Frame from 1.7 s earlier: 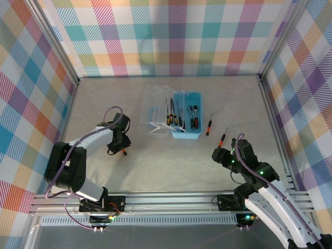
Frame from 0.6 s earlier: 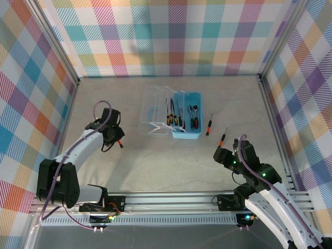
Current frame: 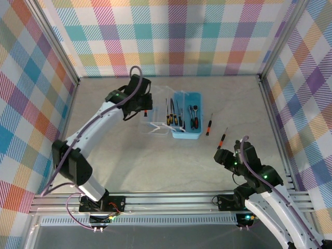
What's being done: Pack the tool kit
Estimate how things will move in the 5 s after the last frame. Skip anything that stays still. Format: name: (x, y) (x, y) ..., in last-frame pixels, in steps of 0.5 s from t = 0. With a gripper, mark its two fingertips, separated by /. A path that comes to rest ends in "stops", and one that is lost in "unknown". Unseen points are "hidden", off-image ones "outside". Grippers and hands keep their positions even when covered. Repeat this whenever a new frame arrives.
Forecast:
small orange and black screwdriver: (145, 104) (156, 106) (163, 108) (166, 110) stops
small orange and black screwdriver: (223, 139) (223, 139) (223, 139) (223, 139) (223, 139) (223, 139) (223, 139) (223, 139) (224, 139) (217, 135) (197, 125)
robot's left gripper: (145, 102)/(146, 102) (159, 106)/(159, 106) (162, 107)/(163, 108) (160, 105)/(171, 106) (125, 118)/(144, 117) (92, 152)/(110, 144) (92, 152)/(112, 144) stops
robot's right gripper: (216, 155)/(226, 160) (217, 156)/(226, 162) (217, 157)/(226, 162) (217, 157)/(226, 163) (218, 155)/(228, 160) (218, 138)/(232, 144) (216, 130)/(227, 134) (222, 134)/(229, 137) (222, 139)/(226, 140) (222, 139)/(224, 140) (216, 128)/(218, 129)

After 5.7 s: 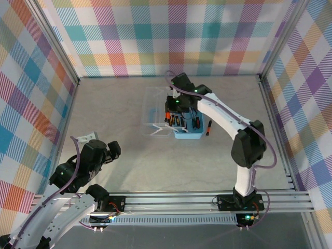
small orange and black screwdriver: (168, 110) (164, 110) (160, 111) stops
small orange and black screwdriver: (210, 125) (210, 125) (210, 125) (210, 125) (210, 125) (210, 125) (210, 125) (212, 126) (213, 125) (207, 118) (190, 114)
robot's right gripper: (168, 109)/(170, 109) (160, 109)/(162, 109) (157, 110)/(161, 111) (158, 106)/(163, 106) (195, 106)/(201, 107) (209, 118)/(214, 120) (208, 124)/(214, 126) (210, 126)/(212, 127) (211, 126)/(213, 127) (209, 120)/(211, 121) (186, 112)/(188, 112)

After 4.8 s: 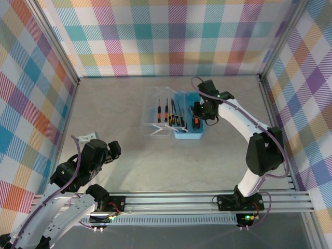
small orange and black screwdriver: (197, 115) (178, 113) (169, 108) (164, 109) stops
robot's left gripper: (95, 152)/(115, 145) (95, 152)/(114, 145) (95, 152)/(114, 145) (95, 152)/(114, 145) (95, 152)/(114, 145) (95, 152)/(115, 145) (98, 153)/(118, 146) (117, 146)/(133, 138) (124, 135)/(134, 130) (134, 130)/(140, 127) (140, 131)/(144, 128)
robot's right gripper: (196, 115)/(198, 115) (178, 113)/(180, 113) (168, 109)/(170, 109) (162, 110)/(164, 110) (161, 110)/(164, 111) (161, 109)/(165, 110) (175, 109)/(182, 110) (208, 132)/(216, 136) (208, 131)/(215, 134) (209, 125)/(215, 129) (208, 124)/(213, 128)

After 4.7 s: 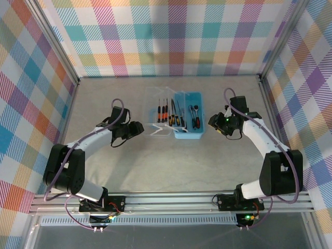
small orange and black screwdriver: (167, 110) (166, 111) (161, 115) (155, 126) (152, 133) (152, 134) (156, 134) (160, 134) hidden (170, 136) (170, 136)
small orange and black screwdriver: (159, 111) (158, 111) (154, 115) (148, 126) (146, 133) (146, 133) (150, 133) (154, 134) hidden (162, 136) (162, 136)
small orange and black screwdriver: (163, 111) (163, 111) (158, 115) (152, 126) (149, 133) (149, 133) (153, 133) (157, 134) hidden (166, 136) (166, 136)
blue toolbox with clear lid: (173, 113) (172, 113) (167, 117) (156, 129) (151, 135) (149, 135) (150, 134) (156, 135) (161, 137) stops
robot's left gripper: (136, 132)/(142, 129) (141, 132)/(144, 131) (135, 133)/(136, 133) (120, 143)/(120, 143) (116, 148)/(117, 148) (114, 145)/(115, 145) (120, 143)/(120, 143) (135, 140)/(136, 140) (165, 140)/(174, 142) (142, 126)/(160, 129) (143, 127)/(159, 131)
robot's right gripper: (210, 124)/(216, 128) (206, 125)/(211, 129) (206, 123)/(210, 127) (196, 141)/(201, 144) (186, 146)/(190, 149) (181, 146)/(187, 149) (180, 145)/(186, 148) (180, 145)/(185, 148) (179, 144)/(184, 147) (187, 143)/(196, 147) (191, 148)/(201, 153)

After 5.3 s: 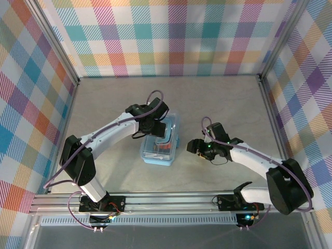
small orange and black screwdriver: (170, 136) (170, 136) (170, 136) (168, 135) (166, 134) (164, 132) (160, 128) (160, 128) (158, 127) stops
small orange and black screwdriver: (162, 136) (162, 136) (162, 136) (160, 135) (158, 134) (156, 132) (153, 128) (152, 128) stops
small orange and black screwdriver: (166, 136) (166, 136) (166, 136) (164, 135) (162, 134) (160, 132) (157, 128) (156, 128) (154, 127) stops
blue toolbox with clear lid: (160, 137) (160, 137) (160, 137) (158, 136) (156, 135) (154, 132) (151, 129) (150, 129) stops
robot's left gripper: (143, 129)/(159, 132) (145, 126)/(163, 130) (145, 130)/(162, 134) (144, 133)/(159, 134) (140, 132)/(153, 131) (140, 132)/(152, 131) (136, 129)/(149, 128) stops
robot's right gripper: (188, 149)/(197, 154) (185, 145)/(195, 149) (185, 144)/(195, 148) (178, 139)/(187, 145) (174, 134)/(182, 140) (172, 132)/(179, 139) (170, 130)/(176, 138) (166, 125)/(172, 135) (163, 123)/(168, 134) (163, 122)/(167, 134) (163, 117)/(168, 129)

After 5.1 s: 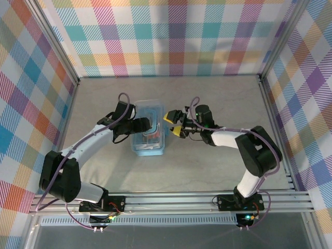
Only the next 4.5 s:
small orange and black screwdriver: (157, 127) (155, 125) (153, 128) (152, 129) (154, 129) (165, 128) (167, 128) (165, 129) (163, 130) (161, 130)
small orange and black screwdriver: (149, 127) (148, 127) (145, 129) (144, 130) (146, 130) (157, 127) (159, 127) (157, 128) (155, 129) (154, 130)
small orange and black screwdriver: (154, 127) (152, 126) (149, 128) (148, 130) (150, 130) (161, 128) (163, 128) (161, 129) (159, 130) (158, 130)
blue toolbox with clear lid: (148, 128) (147, 127) (145, 130) (144, 131) (145, 131) (155, 129) (157, 128) (155, 129) (153, 131) (152, 131)
robot's left gripper: (134, 129)/(146, 127) (133, 130)/(144, 126) (125, 134)/(143, 130) (127, 133)/(143, 131) (133, 135)/(145, 132) (142, 131)/(153, 128) (143, 129)/(154, 127) (139, 130)/(151, 129) (134, 131)/(150, 129) (130, 123)/(148, 123)
robot's right gripper: (165, 118)/(171, 128) (166, 124)/(173, 133) (171, 120)/(178, 129) (171, 122)/(178, 131) (168, 124)/(175, 132) (169, 126)/(177, 134) (177, 123)/(184, 132) stops

